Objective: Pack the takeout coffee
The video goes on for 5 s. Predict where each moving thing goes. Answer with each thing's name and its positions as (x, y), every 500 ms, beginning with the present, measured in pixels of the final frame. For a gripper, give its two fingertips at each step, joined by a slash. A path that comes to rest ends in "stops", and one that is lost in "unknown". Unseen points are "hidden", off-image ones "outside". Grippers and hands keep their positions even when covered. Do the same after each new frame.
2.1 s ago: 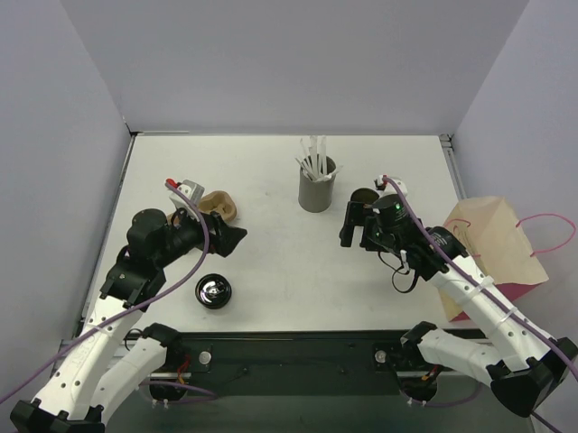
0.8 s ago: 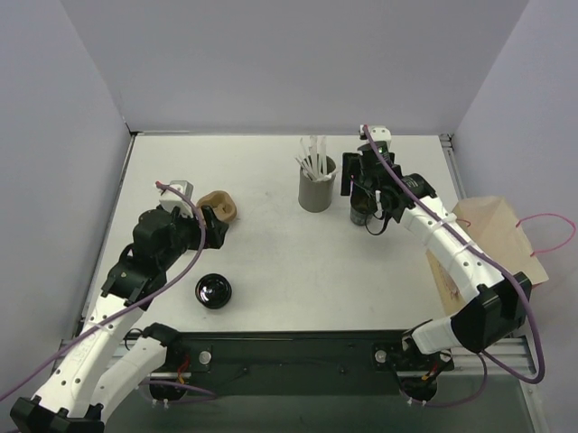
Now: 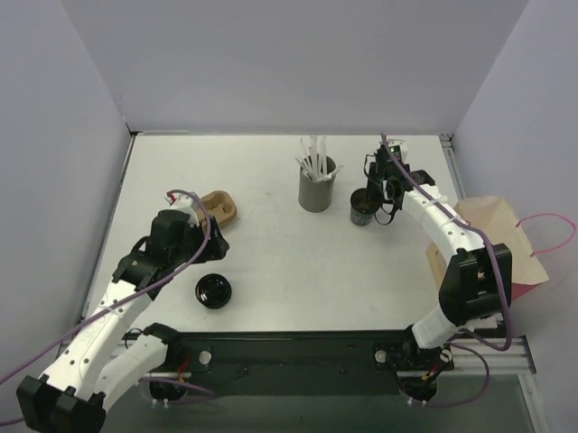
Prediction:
dark translucent inner cup: (363, 206) (363, 206) (363, 206) (363, 206) (363, 206) (364, 205) (366, 204) (369, 204) (376, 205) (385, 207) (384, 209)
dark translucent outer cup: (363, 207) (363, 207) (363, 207) (363, 207) (363, 207) (364, 206) (365, 206) (369, 206) (378, 208) (389, 211) (391, 215)
robot's right gripper: (372, 197)/(382, 198) (376, 201)/(382, 202) (377, 201)/(382, 202) (379, 203)/(381, 203) (381, 201)/(381, 201) (382, 200)/(382, 200) (384, 200)/(384, 200) (384, 196)/(384, 196) (391, 204)/(391, 204) (393, 197)/(393, 197) (388, 200)/(388, 200)

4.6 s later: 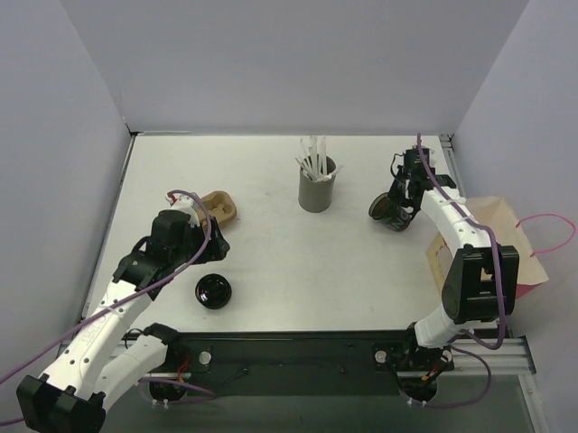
dark translucent inner cup: (387, 210) (383, 208) (386, 207) (397, 206) (404, 204) (408, 207) (411, 214) stops
dark translucent outer cup: (392, 214) (391, 216) (394, 217) (402, 218) (409, 220) stops
robot's left gripper: (203, 248)/(229, 245) (204, 249)/(230, 246) (209, 249)/(233, 247) (210, 248)/(234, 248) (210, 248)/(234, 248) (210, 248)/(234, 248) (222, 238)/(246, 238) (216, 236)/(241, 239) (211, 238)/(237, 242) stops
robot's right gripper: (392, 199)/(392, 199) (387, 199)/(387, 199) (395, 196)/(395, 196) (407, 197)/(407, 197) (413, 194)/(413, 194) (412, 195)/(412, 195) (385, 196)/(386, 197) (399, 194)/(408, 196) (398, 205)/(404, 206) (397, 209)/(401, 209) (399, 209)/(399, 209)

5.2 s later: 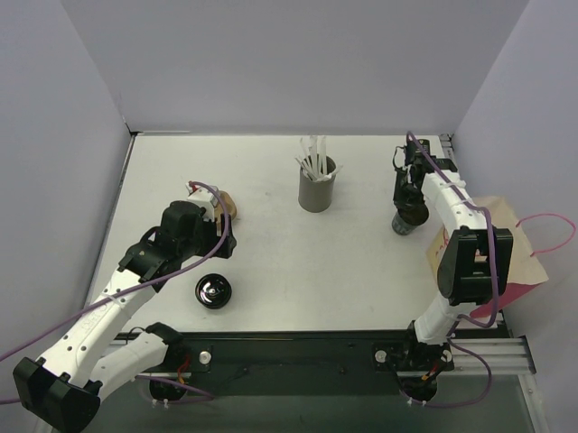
dark translucent inner cup: (411, 216) (398, 210) (392, 202) hidden hidden hidden hidden hidden hidden hidden (304, 259)
dark translucent outer cup: (409, 218) (394, 214) (385, 210) stops
robot's left gripper: (210, 238)/(236, 242) (210, 238)/(235, 242) (208, 237)/(234, 241) (192, 231)/(220, 233) (171, 228)/(201, 227) (167, 228)/(197, 226) (174, 238)/(203, 235) (198, 260)/(219, 259) (209, 275)/(228, 272) (212, 276)/(230, 274) (217, 278)/(232, 276)
robot's right gripper: (398, 206)/(398, 206) (383, 199)/(383, 199) (381, 191)/(381, 191) (367, 190)/(367, 190) (308, 243)/(308, 243) (295, 262)/(295, 262) (290, 266)/(295, 262) (301, 264)/(306, 261) (308, 267)/(314, 263) (311, 266)/(317, 263) (313, 268)/(318, 264)

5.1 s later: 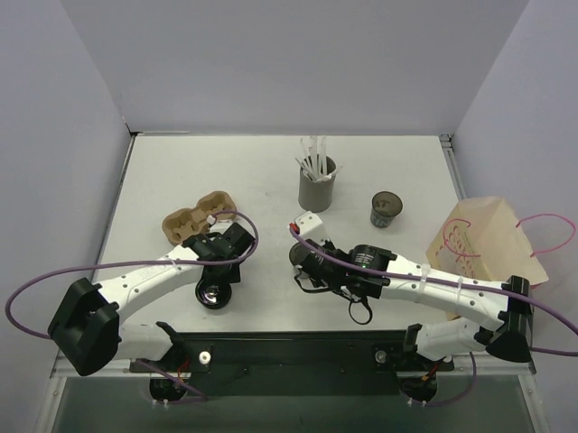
black cup lid: (213, 290) (213, 289) (214, 285) (211, 283) (209, 285) (209, 286) (211, 285) (215, 283) (239, 275) (266, 276) (266, 279)
robot's left gripper: (218, 280)/(232, 279) (222, 283)/(228, 282) (226, 277)/(230, 277) (222, 277)/(226, 277) (220, 285)/(225, 285) (220, 284)/(227, 284) (221, 284)/(226, 284) (225, 278)/(229, 277) (252, 273)/(256, 273) (275, 274)/(278, 273) (277, 275)/(280, 275)
robot's right gripper: (314, 268)/(319, 264) (317, 267)/(323, 264) (317, 266)/(323, 263) (317, 261)/(324, 258) (317, 262)/(324, 258) (317, 262)/(324, 258) (318, 263)/(325, 260) (318, 263)/(324, 260) (304, 264)/(311, 256) (290, 280)/(294, 269) (279, 280)/(282, 272)

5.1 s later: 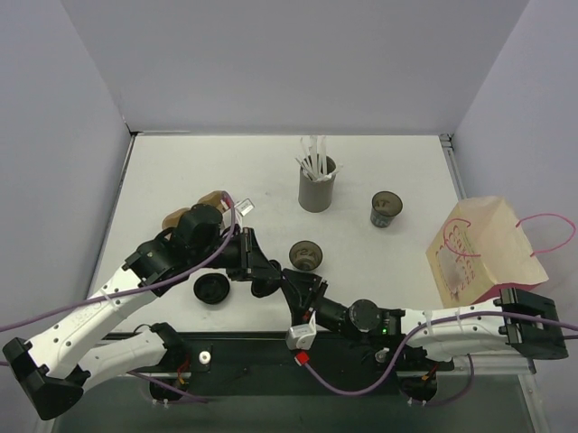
black cup lid: (266, 280) (266, 284) (266, 283) (267, 280) (313, 232) (315, 240) (303, 261) (305, 254) stops
robot's left gripper: (277, 276)/(280, 275) (275, 280)/(278, 279) (276, 276)/(278, 275) (267, 263)/(279, 256) (221, 223)/(246, 220) (208, 240)/(234, 243) stops
robot's right gripper: (279, 280)/(281, 273) (275, 283)/(276, 278) (276, 281)/(277, 278) (279, 273)/(279, 273) (331, 224)/(332, 224) (329, 252)/(330, 252) (316, 257)/(316, 257) (317, 249)/(317, 248) stops

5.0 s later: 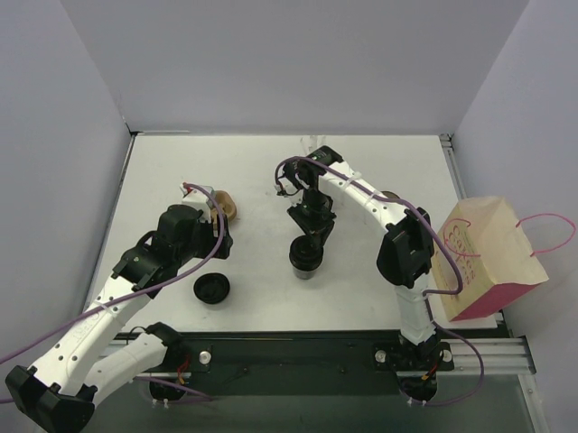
robot's left gripper: (206, 237)/(232, 240) (205, 237)/(231, 240) (206, 236)/(232, 240) (206, 236)/(232, 240) (205, 236)/(231, 239) (205, 236)/(231, 239) (206, 237)/(232, 240) (206, 237)/(232, 240) (206, 237)/(232, 240) (216, 239)/(241, 243) (259, 240)/(281, 244)
robot's right gripper: (317, 248)/(319, 246) (314, 246)/(317, 244) (322, 244)/(331, 241) (313, 233)/(320, 231) (312, 238)/(318, 236) (314, 239)/(318, 238) (316, 242)/(317, 242) (314, 249)/(315, 248) (314, 251)/(317, 250) (313, 244)/(325, 240) (313, 253)/(326, 252)

